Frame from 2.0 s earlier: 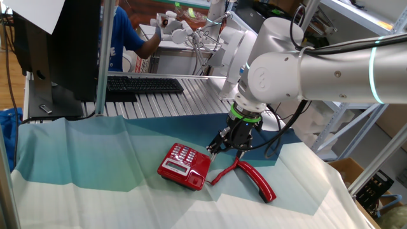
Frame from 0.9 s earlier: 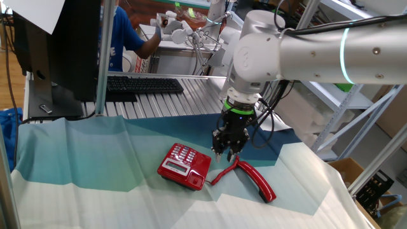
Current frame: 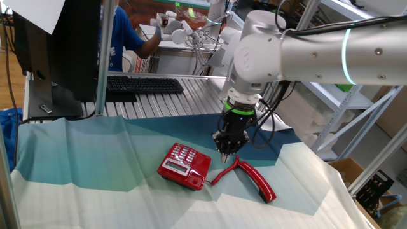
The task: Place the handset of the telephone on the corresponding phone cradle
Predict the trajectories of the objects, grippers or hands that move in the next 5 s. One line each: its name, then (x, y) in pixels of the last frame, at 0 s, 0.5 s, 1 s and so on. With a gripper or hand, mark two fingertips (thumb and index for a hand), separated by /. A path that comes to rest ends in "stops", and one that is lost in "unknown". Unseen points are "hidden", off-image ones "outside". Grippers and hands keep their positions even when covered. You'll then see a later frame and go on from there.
robot gripper: (223, 162)/(225, 162) (223, 162)/(225, 162) (224, 160)/(226, 160) (225, 158)/(228, 158) (230, 160)/(232, 160) (234, 161)/(237, 162) (237, 162)/(240, 163) stops
human hand: (162, 27)/(158, 21) (162, 27)/(158, 21) (164, 26)/(162, 21) (165, 25)/(167, 20) (169, 27)/(171, 24) (173, 30)/(176, 27) (175, 32)/(178, 29) (176, 33)/(179, 30) (175, 31)/(178, 29) (160, 19)/(162, 13) (153, 14)/(155, 8)

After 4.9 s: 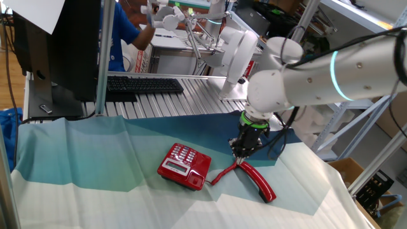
robot gripper: (237, 164)/(240, 164) (238, 163)/(240, 164) (239, 162)/(241, 162) (244, 163)/(247, 164) (250, 163)/(253, 164) (253, 167)/(256, 168) (251, 168)/(256, 168) (249, 171)/(255, 169) (248, 174)/(254, 170) stops
human hand: (153, 14)/(155, 8) (153, 13)/(155, 7) (156, 13)/(159, 7) (163, 17)/(166, 13) (168, 20)/(172, 17) (169, 22)/(173, 19) (169, 22)/(174, 19) (169, 23)/(174, 20) (169, 23)/(174, 21) (170, 26)/(174, 23) (169, 28)/(174, 25)

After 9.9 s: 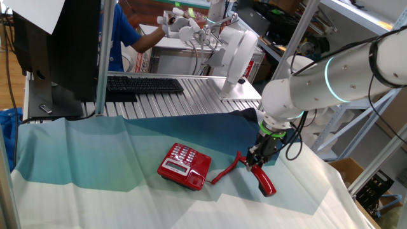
red telephone handset: (258, 174) (256, 173) (254, 172) (251, 171) (247, 170) (241, 169) (236, 169) (233, 169) stops
robot gripper: (248, 170)/(257, 167) (247, 168)/(256, 165) (245, 168)/(255, 164) (242, 167)/(253, 164) (238, 164)/(249, 163) (232, 163)/(245, 163) (227, 164)/(241, 164) stops
human hand: (167, 23)/(172, 20) (165, 20)/(169, 17) (163, 18)/(167, 15) (161, 17)/(164, 13) (157, 16)/(160, 11) (154, 16)/(156, 9) (151, 16)/(152, 9) (151, 16)/(151, 10) (151, 16)/(152, 10) (158, 18)/(160, 12) (166, 23)/(169, 18)

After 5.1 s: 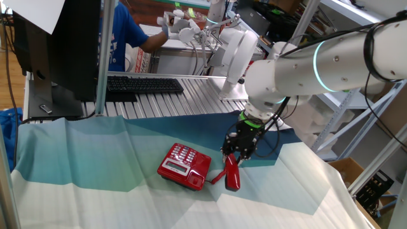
red telephone handset: (231, 169) (230, 168) (224, 164) (216, 158) (211, 156) (208, 158) (204, 158) (203, 159) (202, 161) (201, 163) (201, 165)
robot gripper: (225, 162)/(238, 165) (224, 161)/(237, 164) (217, 157)/(231, 159) (211, 151)/(224, 155) (205, 149)/(219, 153) (202, 149)/(216, 153) (199, 150)/(213, 154) (198, 151)/(212, 155) (198, 152)/(212, 156) (197, 155)/(211, 159) (197, 156)/(211, 160)
human hand: (168, 24)/(171, 20) (167, 24)/(170, 20) (162, 21)/(164, 15) (158, 18)/(160, 12) (156, 18)/(157, 12) (155, 20)/(155, 13) (154, 20)/(153, 13) (154, 21)/(153, 14) (153, 22)/(152, 15) stops

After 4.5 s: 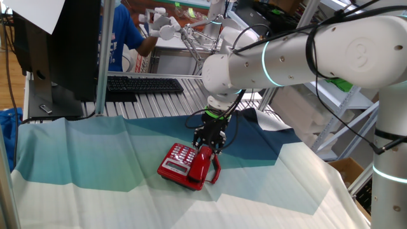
robot gripper: (197, 155)/(211, 159) (197, 156)/(211, 160) (197, 157)/(211, 161) (196, 158)/(211, 162) (196, 157)/(211, 162) (196, 156)/(211, 161) (196, 156)/(211, 161) (196, 157)/(211, 162) (194, 157)/(212, 163) (190, 155)/(215, 163) (197, 152)/(220, 160)

